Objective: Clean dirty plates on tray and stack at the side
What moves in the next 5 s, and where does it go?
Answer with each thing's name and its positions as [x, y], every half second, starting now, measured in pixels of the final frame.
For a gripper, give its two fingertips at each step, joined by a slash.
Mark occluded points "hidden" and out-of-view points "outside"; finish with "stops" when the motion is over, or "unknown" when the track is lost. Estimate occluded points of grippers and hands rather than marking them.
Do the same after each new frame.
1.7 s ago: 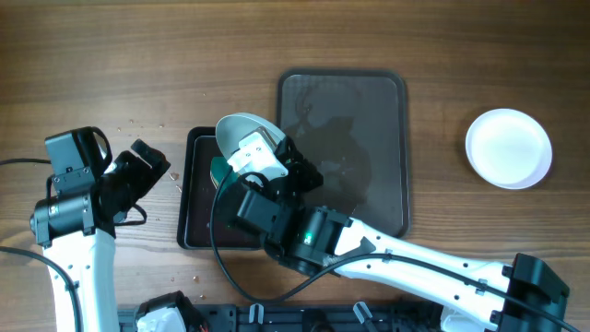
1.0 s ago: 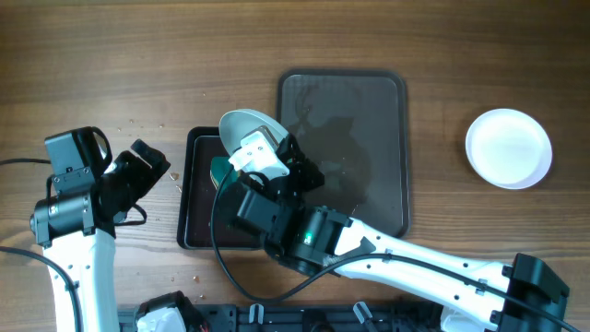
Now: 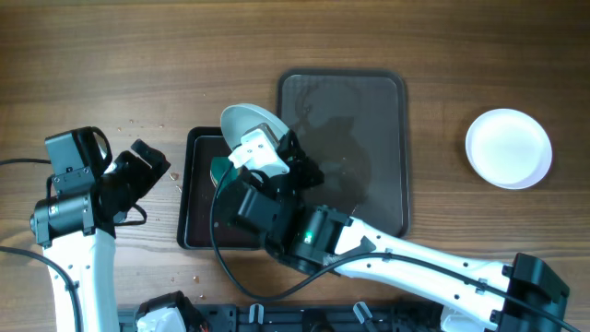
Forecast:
pale blue plate: [257, 138] [245, 144] [236, 149] [236, 149] [236, 149] [236, 148] [237, 145] [236, 142] [271, 125] [329, 98] [501, 101]
robot's right gripper: [290, 133]/[290, 133] [270, 128]/[271, 128] [261, 138]/[261, 138] [262, 137]/[262, 137] [261, 136]/[261, 136] [261, 136]/[261, 136] [262, 135]/[263, 134] [265, 132]/[265, 132] [281, 141]/[281, 141] [353, 103]/[353, 103] [543, 138]/[543, 138]

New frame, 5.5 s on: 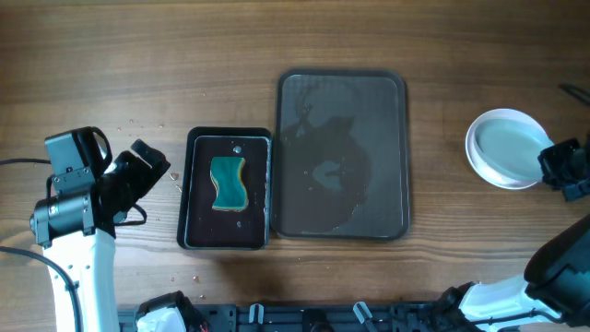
black water tub: [225, 188] [225, 188] [225, 188] [225, 188] [225, 186] [224, 182] [219, 171] [215, 164] [212, 162] [209, 160] [208, 160]
green sponge: [229, 184] [229, 184] [229, 184] [229, 184] [227, 182] [224, 177] [218, 167] [214, 160] [213, 158] stops
robot's left gripper: [130, 193]/[161, 157] [130, 193]/[161, 157] [129, 190]/[160, 153] [159, 181]/[195, 155] [172, 184]/[191, 174] [182, 177]/[182, 177] [173, 165]/[173, 165] [171, 158]/[171, 158] [169, 153]/[169, 153] [168, 145]/[168, 145] [152, 141]/[180, 144]
robot's right gripper: [548, 177]/[549, 180] [514, 134]/[526, 148] [377, 140]/[395, 143] [368, 141]/[387, 144] [368, 140]/[387, 143] [368, 140]/[387, 142] [368, 140]/[387, 142] [368, 139]/[387, 142] [367, 137]/[386, 140] stops

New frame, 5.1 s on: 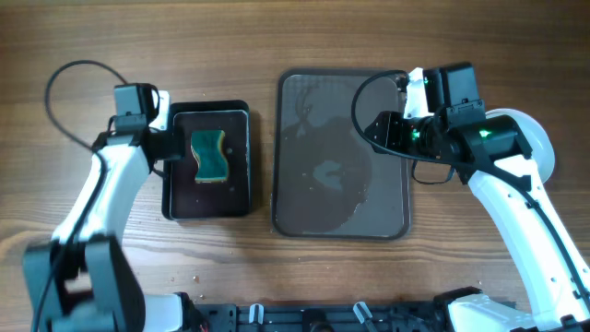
robot's left gripper: [147, 141]/[178, 141] [138, 146]/[188, 137] [165, 170]/[209, 162] [173, 165]/[214, 155] [177, 167]/[217, 154] [177, 167]/[217, 154] [177, 167]/[217, 154] [177, 167]/[217, 154] [177, 167]/[217, 154] [177, 167]/[217, 154] [158, 156]/[206, 156]
robot's right gripper: [367, 133]/[386, 135] [370, 131]/[385, 133] [392, 149]/[404, 148] [387, 161]/[413, 160] [366, 150]/[404, 165] [403, 150]/[451, 140] [397, 172]/[443, 160] [405, 173]/[451, 162] [399, 176]/[443, 168] stops

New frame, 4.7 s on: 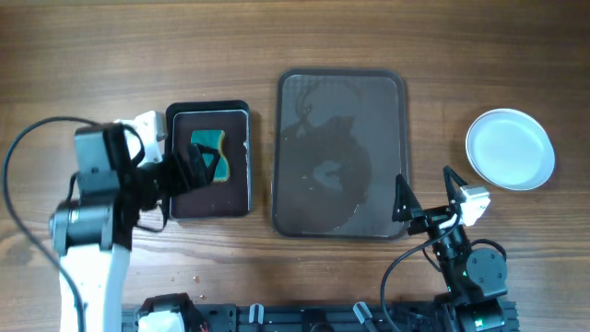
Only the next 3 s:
robot's left gripper: [175, 166]/[216, 155] [161, 155]/[210, 163] [168, 170]/[217, 180] [179, 174]/[224, 182] stops

